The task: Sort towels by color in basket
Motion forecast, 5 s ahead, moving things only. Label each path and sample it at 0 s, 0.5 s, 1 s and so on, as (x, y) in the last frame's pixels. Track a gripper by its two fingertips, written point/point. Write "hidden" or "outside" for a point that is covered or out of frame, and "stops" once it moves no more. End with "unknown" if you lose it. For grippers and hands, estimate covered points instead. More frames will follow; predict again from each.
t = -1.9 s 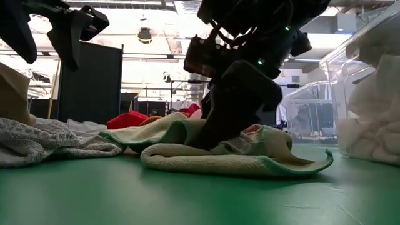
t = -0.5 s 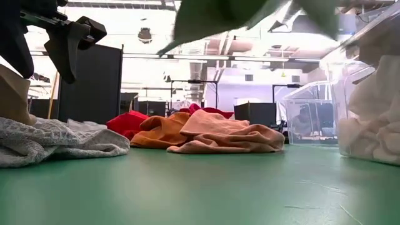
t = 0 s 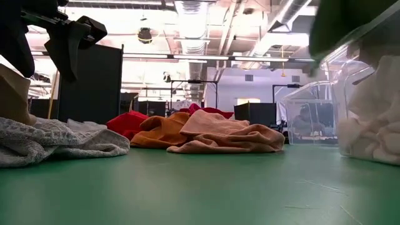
cream towel with green trim: (353, 22) (365, 44) (367, 58) (363, 64) (359, 62) (355, 57) (355, 53) (356, 48) (356, 51) stops
brown towel: (10, 96) (10, 96) (10, 96) (10, 96) (10, 96) (10, 96) (10, 96) (10, 97) (12, 102) (14, 108) (54, 66)
robot's left gripper: (70, 80)/(33, 75) (72, 78)/(35, 73) (72, 78)/(36, 73) (72, 78)/(36, 73) (68, 82)/(31, 78) (62, 52)/(25, 44) (5, 29)/outside outside outside outside outside
robot's right gripper: outside outside outside outside outside outside outside/(379, 12) outside/(374, 10) outside outside/(399, 23) outside

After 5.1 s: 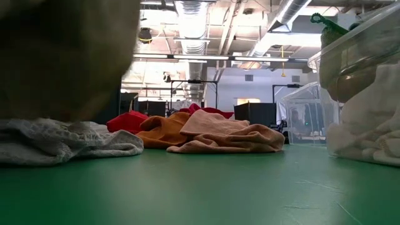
cream towel with green trim: (356, 53) (356, 53) (356, 53) (356, 53) (356, 53) (356, 53) (356, 53) (363, 59) (370, 64) (376, 70) (375, 69)
brown towel: (62, 58) (114, 44) (166, 31) (193, 24) (181, 32) (185, 42) (222, 44) (274, 39) (326, 35) (377, 30) (374, 26)
robot's left gripper: outside outside outside outside outside outside outside outside (144, 2)/outside (133, 5)/outside (131, 5)/outside
robot's right gripper: outside outside outside outside outside outside outside (334, 3)/(334, 4) outside outside outside

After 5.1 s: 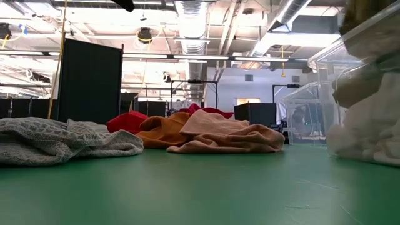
cream towel with green trim: (375, 69) (371, 64) stops
brown towel: (374, 25) (358, 18) (356, 19) (355, 21) (355, 21) (355, 19) (355, 19) (355, 19) (355, 19) (356, 19) (360, 21)
robot's left gripper: (129, 7)/outside (114, 1)/outside (82, 3)/outside (61, 61)/(32, 53) (65, 80)/(28, 73) outside outside outside outside outside (362, 22)/(362, 22)
robot's right gripper: outside outside outside outside outside outside outside outside/(376, 7) outside/(375, 9) outside/(364, 14) outside

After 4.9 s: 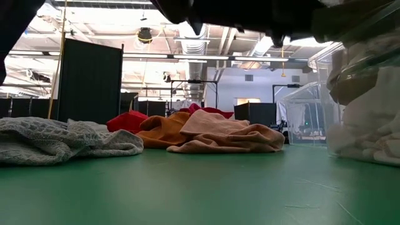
cream towel with green trim: (370, 63) (370, 63) (370, 63) (378, 65) (382, 66) (383, 67) (380, 65) stops
brown towel: (360, 20) (362, 22) (365, 22) (381, 23) (385, 29) (386, 31) (383, 28) (379, 25) stops
grey patterned towel: (62, 142) (62, 142) (62, 142) (62, 142) (62, 142) (63, 142) (66, 143) (67, 142) (76, 133) (105, 119) (117, 112)
robot's left gripper: (359, 16)/(359, 16) (365, 26)/(365, 26) (359, 25)/(363, 22) (265, 15)/(256, 3) (115, 54)/(86, 37) (11, 113)/outside (20, 149)/outside outside (16, 156)/(8, 157) (104, 101)/(100, 101) (119, 89)/(114, 89)

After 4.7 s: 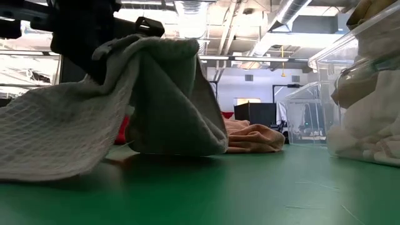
brown towel: (377, 25) (377, 25) (377, 25) (377, 25) (377, 25) (377, 25) (377, 25) (377, 25) (377, 25) (377, 25) (381, 35)
grey patterned towel: (116, 112) (117, 112) (117, 112) (133, 108) (165, 83) (224, 27) (258, 4) (272, 3) (273, 3) (270, 3) (326, 4)
robot's left gripper: (116, 89)/(112, 89) (119, 88)/(115, 88) (120, 88)/(116, 88) (134, 86)/(131, 87) (158, 56)/(155, 56) outside outside outside outside outside (238, 6)/(226, 3)

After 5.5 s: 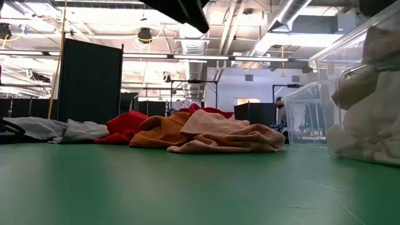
cream towel with green trim: (379, 70) (380, 77) (380, 79) (379, 76) (379, 74) (379, 72) (379, 72) (379, 72) (379, 72) (382, 78) (378, 74)
brown towel: (385, 45) (386, 50) (386, 55) (384, 51) (385, 50) (385, 50) (385, 50) (385, 50) (385, 50) (392, 61) (390, 59)
grey patterned towel: (381, 5) (385, 29) (387, 32) (386, 26) (382, 16) (379, 10) (379, 10) (379, 10) (381, 10) (389, 20) (393, 33)
robot's left gripper: (204, 29)/(185, 22) (173, 62)/(147, 55) (152, 95)/(123, 92) (140, 111)/(109, 110) (143, 110)/(112, 108) (145, 108)/(115, 107) (156, 105)/(127, 104) (167, 103)/(142, 103) (170, 102)/(145, 101) (173, 100)/(149, 99) (205, 85)/(191, 90)

